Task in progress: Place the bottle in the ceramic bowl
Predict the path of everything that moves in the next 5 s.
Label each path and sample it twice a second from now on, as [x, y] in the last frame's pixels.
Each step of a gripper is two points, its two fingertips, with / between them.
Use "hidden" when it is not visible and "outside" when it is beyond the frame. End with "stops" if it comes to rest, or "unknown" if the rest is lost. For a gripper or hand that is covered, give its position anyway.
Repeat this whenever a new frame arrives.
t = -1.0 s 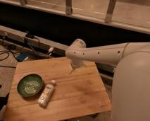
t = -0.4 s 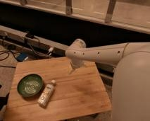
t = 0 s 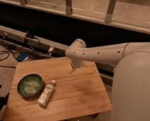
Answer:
robot's right gripper: [70, 73]/[84, 66] [70, 73]/[84, 66] [70, 73]/[84, 66] [67, 74]/[81, 67] [53, 79]/[67, 71] [53, 79]/[67, 72] [50, 84]/[65, 75] [46, 91]/[60, 82] [40, 95]/[54, 84] [38, 96]/[53, 86] [39, 95]/[54, 86]

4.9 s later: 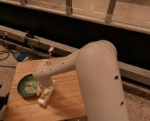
plastic bottle with white cap: [47, 94] [47, 94] [47, 94] [47, 94] [47, 93] [48, 93] [44, 88] [40, 84] [35, 84] [34, 84] [34, 84]
robot's right gripper: [39, 95]/[54, 86] [39, 95]/[54, 86] [39, 95]/[54, 86] [40, 96]/[55, 87] [44, 95]/[52, 90] [49, 90]/[49, 90] [47, 83]/[48, 82] [36, 80]/[36, 79] [29, 83]/[31, 80] [25, 88]/[34, 76] [24, 89]/[35, 75]

